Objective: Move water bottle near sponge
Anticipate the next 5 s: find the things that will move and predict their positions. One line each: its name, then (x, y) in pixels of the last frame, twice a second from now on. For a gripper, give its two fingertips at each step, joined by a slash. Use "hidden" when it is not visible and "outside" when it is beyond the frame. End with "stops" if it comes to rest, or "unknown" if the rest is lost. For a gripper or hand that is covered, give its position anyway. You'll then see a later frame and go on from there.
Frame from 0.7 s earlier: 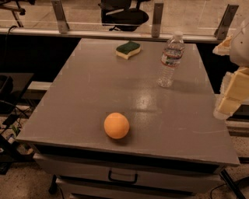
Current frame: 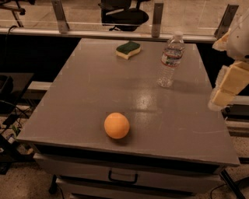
clear plastic water bottle: (170, 61) (170, 61) (170, 61) (170, 61) (170, 60) (169, 59) (169, 58) (160, 46) (152, 40) (145, 37) (140, 37)
robot gripper: (213, 108)/(214, 47) (200, 94)/(209, 43) (187, 80)/(204, 40) (175, 74)/(195, 39) (169, 68)/(186, 41) (164, 63)/(176, 45) (160, 58)/(166, 48) (152, 46)/(158, 37) (144, 39)/(150, 31) (138, 37)/(143, 29) (133, 37)/(139, 29)

